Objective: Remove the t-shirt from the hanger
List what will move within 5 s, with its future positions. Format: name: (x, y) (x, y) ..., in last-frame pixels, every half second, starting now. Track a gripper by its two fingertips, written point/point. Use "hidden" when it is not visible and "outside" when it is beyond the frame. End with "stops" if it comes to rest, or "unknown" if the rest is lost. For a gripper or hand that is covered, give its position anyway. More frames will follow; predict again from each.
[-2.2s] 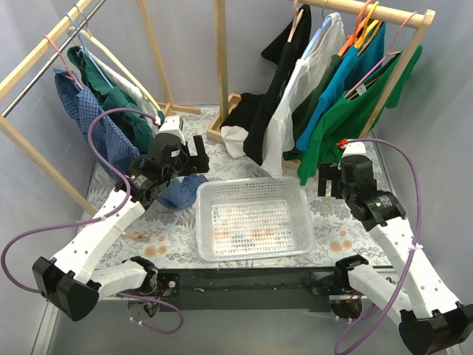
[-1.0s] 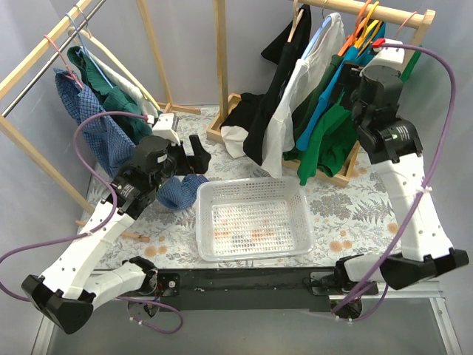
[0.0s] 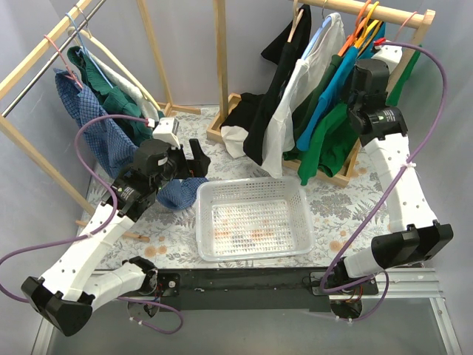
green t-shirt: (350, 118) (345, 119) (344, 135) (338, 172) (320, 184) (301, 185) (293, 196) (288, 204) (284, 205) (282, 202) (279, 200)
pink wire hanger: (384, 65) (375, 63) (376, 79) (352, 120) (308, 145) (282, 148) (268, 159) (259, 169) stops
robot's left gripper: (182, 159)/(209, 159) (181, 160)/(208, 160) (183, 160)/(210, 161) (198, 154)/(223, 159) (193, 127)/(219, 138) (168, 117)/(197, 139) (220, 129)/(234, 158) (234, 139)/(239, 171) (241, 160)/(243, 169) stops
robot's right gripper: (352, 85)/(364, 89) (359, 86)/(359, 86) (374, 97)/(374, 97) (343, 157)/(343, 157) (312, 173)/(312, 173) (299, 177)/(299, 177) (288, 183)/(288, 183) (280, 192)/(280, 192) (278, 193)/(278, 193) (277, 189)/(277, 181) (280, 173)/(286, 149)

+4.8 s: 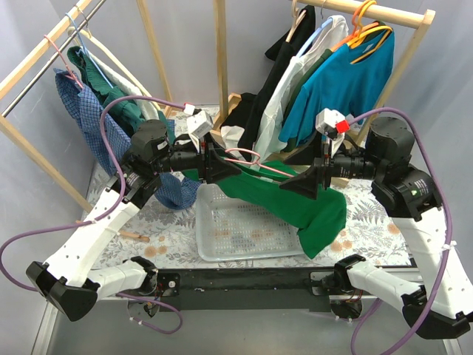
green t-shirt: (279, 200) (278, 201) (276, 203) (278, 203) (284, 199) (290, 196) (305, 190) (306, 200) (304, 201) (298, 194) (298, 198)
pink wire hanger: (256, 171) (256, 169) (256, 168) (264, 168) (285, 170) (296, 167) (307, 165) (305, 176) (313, 182) (316, 176) (316, 140)
robot's left gripper: (239, 162)/(242, 170) (240, 164)/(243, 171) (240, 164)/(244, 170) (216, 142)/(236, 157) (191, 137)/(218, 148) (194, 148)/(219, 157) (201, 160)/(222, 173) (212, 162)/(220, 171) (204, 156)/(206, 156) (186, 134)/(187, 133) (223, 137)/(224, 137)
robot's right gripper: (279, 183)/(283, 161) (261, 169)/(268, 145) (252, 163)/(252, 163) (261, 160)/(261, 160) (284, 167)/(284, 167) (294, 167)/(294, 167) (305, 166)/(305, 166) (306, 178)/(306, 178) (313, 187)/(313, 187) (329, 187)/(329, 187) (326, 141)/(326, 141)

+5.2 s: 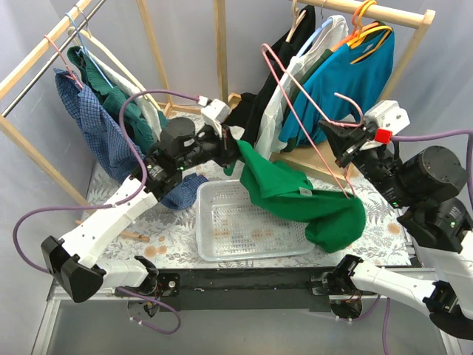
green t-shirt: (299, 200) (299, 208) (298, 209) (299, 209) (299, 209) (299, 209) (299, 209) (299, 209) (302, 208) (314, 210) (316, 218)
pink wire hanger: (316, 121) (357, 125) (368, 129) (360, 113) (367, 88) (366, 71) (371, 58) (373, 66) (376, 76) (373, 76) (369, 75)
robot's left gripper: (248, 148)/(249, 149) (278, 171)/(279, 172) (284, 177)/(285, 178) (282, 179)/(283, 180) (281, 180)/(282, 181) (285, 179)/(286, 180) (284, 184)/(285, 185) (283, 185)/(284, 186) (287, 186)/(288, 187) (335, 157)/(337, 158) (321, 192)/(337, 210)
robot's right gripper: (322, 119)/(322, 119) (384, 113)/(384, 113) (383, 132)/(383, 132) (358, 110)/(358, 110) (380, 79)/(380, 79) (374, 69)/(374, 69) (387, 46)/(387, 46) (383, 54)/(384, 54) (367, 96)/(400, 102) (359, 145)/(388, 147) (366, 150)/(397, 154)

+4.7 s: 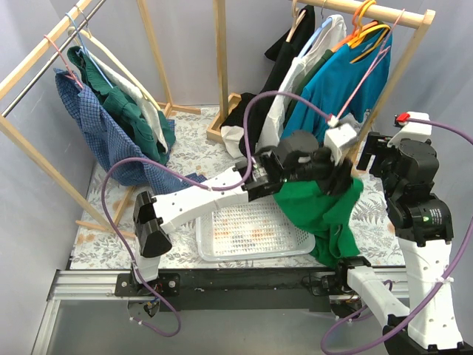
green t-shirt: (321, 212) (316, 218) (316, 218) (316, 218) (316, 218) (314, 198) (311, 171) (293, 180) (270, 204) (259, 218) (248, 228)
robot's left gripper: (347, 174)/(355, 185) (276, 189)/(300, 205) (256, 187)/(282, 200) (252, 184)/(278, 197) (252, 186)/(277, 199) (248, 185)/(273, 197) (231, 170)/(258, 180) (217, 167)/(246, 175) (216, 167)/(245, 175) (210, 167)/(240, 173) (185, 165)/(215, 164)
robot's right gripper: (367, 150)/(397, 154) (336, 164)/(362, 162) (306, 198)/(325, 193) (300, 208)/(316, 206) (310, 209)/(310, 209) (324, 161)/(324, 161) (322, 112)/(322, 112) (301, 124)/(301, 124) (260, 180)/(260, 180) (265, 200)/(278, 192) (227, 207)/(242, 195)

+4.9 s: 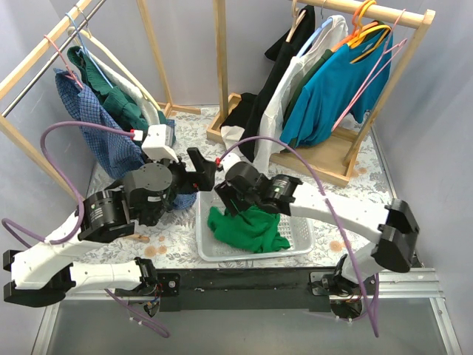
green t-shirt: (249, 229) (244, 226) (244, 222) (231, 220) (206, 215) (192, 209) (192, 209) (190, 210) (187, 210) (184, 210) (178, 210)
white plastic basket: (254, 219) (254, 219) (253, 219) (240, 217) (212, 212) (197, 204) (197, 204) (194, 204) (191, 204) (187, 204) (180, 205)
robot's left gripper: (186, 163)/(216, 163) (200, 179)/(230, 182) (207, 214)/(232, 216) (199, 205)/(222, 201) (176, 191)/(198, 184) (175, 173)/(197, 169) (182, 178)/(202, 178) (201, 183)/(219, 188) (229, 171)/(249, 177) (229, 167)/(251, 172) (225, 165)/(248, 171)
robot's right gripper: (228, 204)/(242, 192) (248, 194)/(266, 186) (291, 216)/(310, 213) (285, 224)/(303, 221) (253, 211)/(269, 205) (239, 204)/(253, 197) (247, 197)/(263, 192) (262, 203)/(279, 199) (265, 213)/(281, 210) (242, 212)/(255, 208) (245, 204)/(261, 201)

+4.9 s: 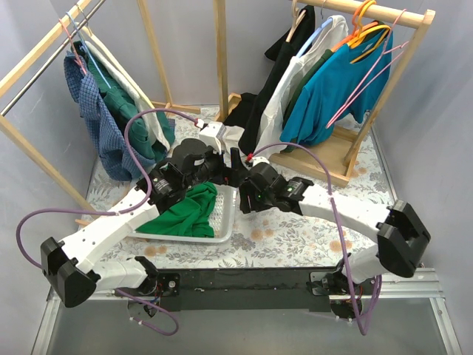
robot's left gripper: (225, 165)/(248, 171) (222, 165)/(247, 173) (228, 165)/(253, 172) (228, 167)/(253, 173) (227, 167)/(251, 174) (226, 168)/(250, 175) (225, 171)/(250, 177) (226, 171)/(250, 177) (225, 172)/(249, 179) stops
robot's right gripper: (242, 207)/(257, 203) (276, 173)/(303, 168) (331, 77)/(358, 78) (333, 62)/(359, 66) (324, 64)/(347, 67) (329, 75)/(351, 78) (348, 79)/(367, 82) (337, 76)/(358, 78) (317, 76)/(339, 77) (318, 86)/(336, 88) (341, 79)/(356, 81)

